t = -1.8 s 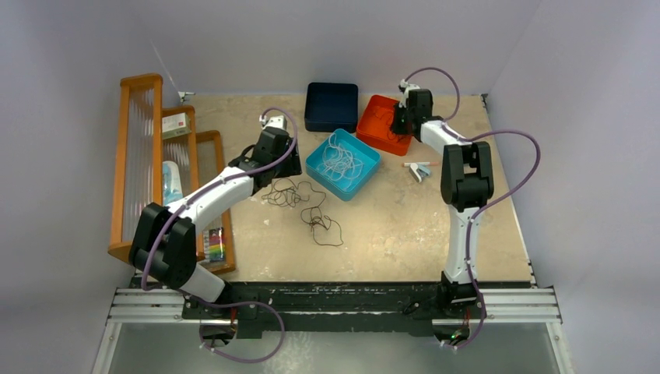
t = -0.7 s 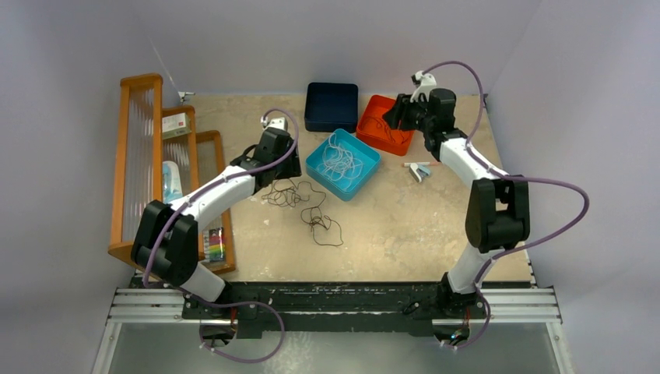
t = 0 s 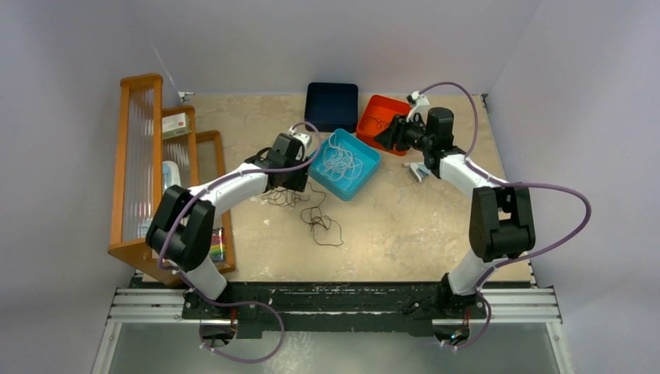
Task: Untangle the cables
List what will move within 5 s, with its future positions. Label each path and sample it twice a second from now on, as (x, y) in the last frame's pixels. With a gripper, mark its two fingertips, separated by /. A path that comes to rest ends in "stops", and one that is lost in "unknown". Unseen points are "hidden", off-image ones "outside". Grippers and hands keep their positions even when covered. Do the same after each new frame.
long thin brown cable: (320, 217) (320, 217) (319, 215) (319, 193) (306, 169) (299, 156) (291, 142) (279, 117) (282, 100) (281, 109) (289, 110)
robot's left gripper: (287, 180)/(303, 185) (293, 182)/(303, 185) (299, 170)/(300, 170) (291, 140)/(292, 141) (287, 119)/(288, 119) (284, 111)/(285, 111) (277, 85)/(279, 86) (263, 65)/(265, 65) (258, 54)/(260, 54) (268, 71)/(270, 71) (276, 80)/(277, 80)
robot's right gripper: (374, 137)/(384, 136) (372, 137)/(382, 135) (369, 137)/(378, 134) (340, 141)/(350, 132) (310, 142)/(319, 126) (291, 144)/(295, 135) (282, 166)/(284, 161) (288, 199)/(290, 196) (296, 210)/(299, 203) (304, 177)/(314, 160) (307, 149)/(323, 127)

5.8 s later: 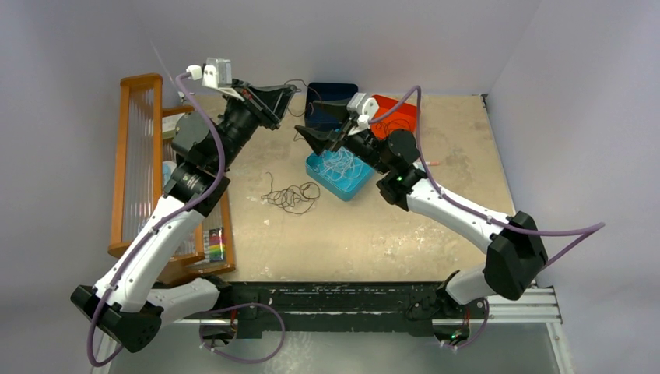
long thin brown cable: (302, 112) (305, 119) (312, 119) (328, 110) (362, 81) (382, 76) (385, 98) (386, 108) (387, 117) (388, 123) (388, 123)
robot's left gripper: (293, 85)/(294, 85) (296, 87)/(297, 87) (295, 92)/(297, 92) (290, 103)/(302, 104) (284, 132)/(304, 130) (284, 153)/(304, 149) (282, 150)/(300, 146) (283, 152)/(302, 148) (281, 157)/(300, 153) (274, 165)/(294, 159) (278, 182)/(294, 181)
robot's right gripper: (296, 124)/(313, 102) (299, 116)/(308, 103) (305, 108)/(305, 108) (333, 91)/(333, 91) (369, 75)/(369, 75) (386, 62)/(386, 62) (390, 86)/(390, 86) (395, 106)/(395, 106) (393, 116)/(400, 114) (397, 95)/(410, 92) (386, 117)/(399, 115)

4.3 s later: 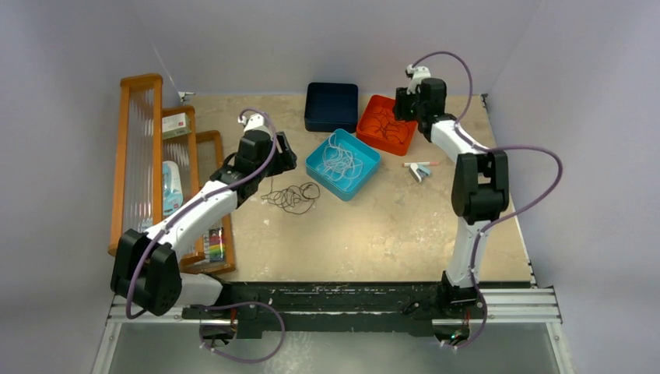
thin dark brown cable: (299, 197) (299, 197) (299, 197) (299, 197) (299, 197) (299, 197) (297, 197) (297, 197) (298, 196) (298, 195) (295, 183)
robot's left gripper: (275, 162)/(295, 157) (276, 176)/(294, 173) (283, 176)/(299, 177) (284, 182)/(298, 187) (286, 182)/(299, 188) (288, 189)/(299, 195) (288, 181)/(301, 188) (287, 188)/(299, 195) (288, 184)/(295, 189) (291, 186)/(293, 187) (289, 163)/(290, 163)
robot's right gripper: (394, 109)/(406, 107) (392, 101)/(405, 99) (378, 132)/(389, 129) (374, 132)/(385, 128) (372, 133)/(382, 129) (371, 134)/(382, 131) (370, 135)/(381, 132) (369, 135)/(380, 131) (368, 135)/(379, 131) (368, 135)/(379, 131) (363, 137)/(374, 131)

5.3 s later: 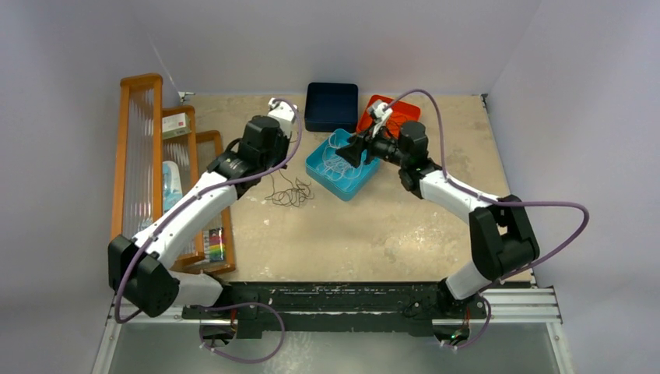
thin dark brown cable: (293, 174) (291, 141) (289, 127) (295, 134) (321, 137) (356, 114) (381, 105) (391, 108) (393, 110) (392, 112) (390, 119)
robot's left gripper: (283, 150)/(284, 150) (279, 122)/(281, 122) (278, 102)/(279, 102) (270, 102)/(273, 102) (268, 124)/(289, 124) (271, 153)/(291, 152) (275, 179)/(293, 176) (276, 177)/(295, 175) (273, 176)/(292, 174) stops
robot's right gripper: (336, 150)/(347, 139) (305, 161)/(313, 144) (285, 159)/(289, 146) (291, 153)/(291, 153) (302, 140)/(302, 140) (342, 118)/(342, 118) (373, 92)/(373, 92) (383, 88)/(383, 88) (391, 82)/(391, 82) (387, 82)/(387, 82) (375, 93)/(379, 92)

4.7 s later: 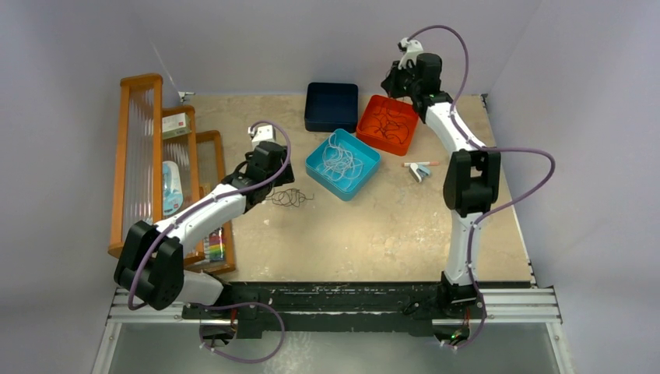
robot's left gripper: (269, 174)/(288, 170) (268, 175)/(287, 172) (267, 176)/(287, 173) (267, 179)/(287, 176) (268, 179)/(287, 176) (268, 180)/(287, 177) (268, 181)/(287, 178) (268, 181)/(287, 178) (277, 187)/(296, 185) (294, 191)/(304, 191) (297, 183)/(298, 183)
robot's right gripper: (383, 84)/(383, 84) (374, 101)/(383, 100) (384, 87)/(394, 86) (371, 85)/(377, 84) (371, 88)/(374, 87) (371, 96)/(373, 95) (372, 99)/(374, 99) (373, 109)/(374, 109) (381, 76)/(385, 75) (378, 119)/(382, 119) (379, 119)/(383, 118)

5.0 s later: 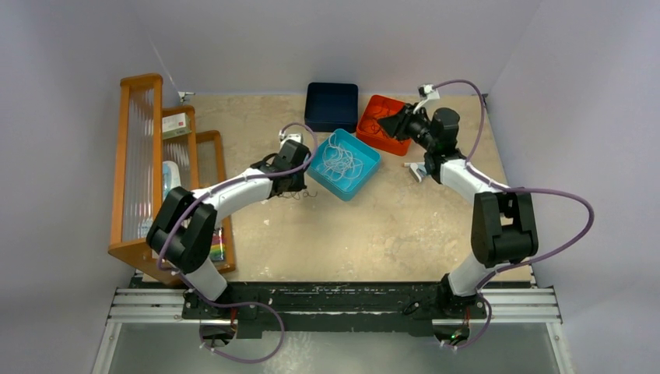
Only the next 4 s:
thin coiled black cable: (294, 190) (297, 145) (318, 109) (328, 91) (332, 97) (329, 104) (329, 107) stops
robot's left gripper: (297, 184)/(299, 184) (297, 136)/(298, 136) (320, 89)/(321, 89) (332, 81)/(334, 81) (339, 90)/(340, 90) (333, 98)/(335, 98) (319, 106)/(332, 105) (277, 93)/(296, 89) (241, 166)/(261, 159)
robot's right gripper: (379, 119)/(383, 119) (383, 119)/(387, 118) (390, 133)/(394, 131) (395, 146)/(401, 144) (395, 150)/(401, 149) (394, 153)/(400, 151) (394, 152)/(401, 151) (413, 134)/(428, 131) (418, 138)/(442, 136)

